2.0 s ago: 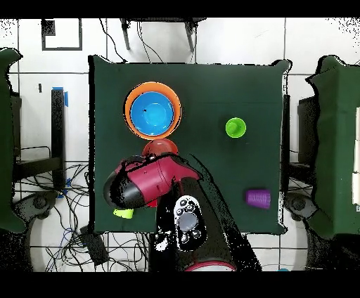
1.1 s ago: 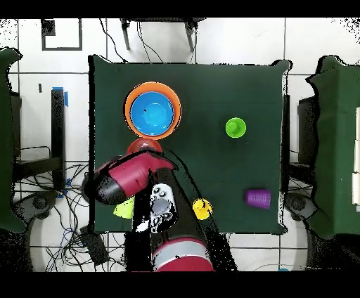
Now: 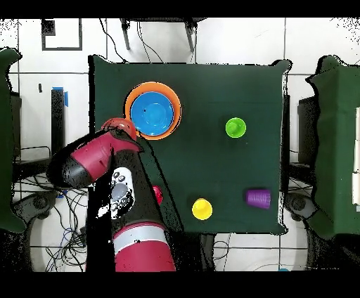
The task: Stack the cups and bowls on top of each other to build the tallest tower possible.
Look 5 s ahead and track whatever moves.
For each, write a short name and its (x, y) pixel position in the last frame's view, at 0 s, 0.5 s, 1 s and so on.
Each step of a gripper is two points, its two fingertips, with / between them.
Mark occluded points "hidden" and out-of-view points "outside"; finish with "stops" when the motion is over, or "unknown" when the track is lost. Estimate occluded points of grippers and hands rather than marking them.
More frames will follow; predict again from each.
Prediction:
small red bowl: (119, 135) (137, 122) (141, 120) (144, 118) (146, 117) (146, 116) (146, 116) (146, 116) hidden hidden hidden
gripper: (104, 139)/(104, 139) (120, 124)/(120, 124) (125, 122)/(125, 122) (128, 120)/(128, 120) (134, 117)/(134, 117) (131, 116)/(143, 114) (128, 116)/(139, 114) (126, 118)/(137, 115) (126, 111)/(138, 108) (132, 107)/(144, 104) (130, 114)/(141, 112)

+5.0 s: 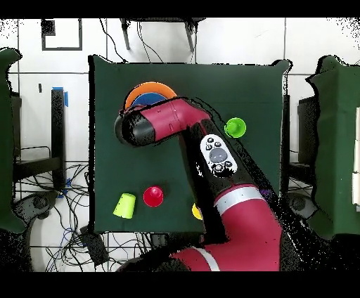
small red bowl: hidden (141, 118) (132, 121) (144, 117) stops
gripper: (133, 110)/(145, 107) (119, 122)/(130, 118) (102, 132)/(113, 128) (107, 143)/(119, 139) (109, 147)/(120, 143) (102, 153)/(114, 149) (104, 158)/(116, 155) (107, 158)/(119, 155) (115, 164)/(126, 162) (123, 166)/(134, 164) (126, 172)/(137, 169)

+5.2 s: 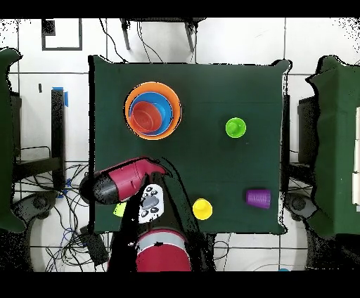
gripper: (127, 175)/(137, 172) (128, 166)/(136, 165) (128, 160)/(128, 160) (124, 153)/(124, 153) (125, 144)/(125, 144) (129, 144)/(129, 144) (129, 142)/(129, 142) (128, 139)/(128, 139) (128, 139)/(128, 139) (126, 139)/(126, 139) (125, 139)/(125, 139)

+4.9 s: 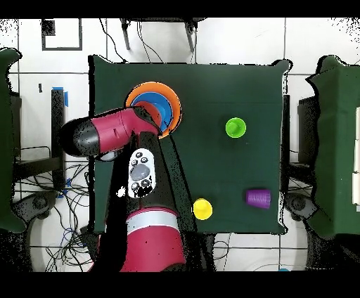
gripper: (125, 140)/(125, 140) (124, 136)/(124, 136) (122, 125)/(122, 125) (125, 114)/(125, 114) (137, 108)/(137, 108) (141, 106)/(141, 106) (139, 105)/(139, 105) (135, 107)/(135, 107) (130, 121)/(130, 121) (133, 124)/(133, 124) (138, 118)/(138, 118)

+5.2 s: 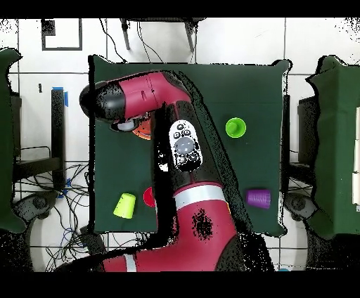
gripper: (139, 116)/(139, 116) (147, 115)/(147, 115) (149, 118)/(149, 118) (148, 122)/(148, 122) (147, 126)/(147, 126) (150, 126)/(150, 126) (149, 126)/(149, 126) (146, 115)/(146, 115) (141, 108)/(141, 108) (142, 115)/(142, 115) (145, 124)/(145, 124)

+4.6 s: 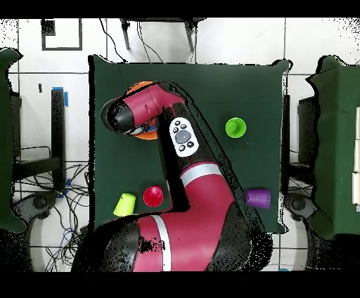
gripper: (142, 116)/(142, 116) (145, 124)/(145, 124) (148, 124)/(148, 124) (142, 116)/(142, 116) (140, 119)/(140, 119) (141, 137)/(141, 137) (145, 169)/(145, 169) (170, 170)/(170, 170) (181, 152)/(181, 152) (177, 135)/(179, 135) (174, 126)/(185, 123)

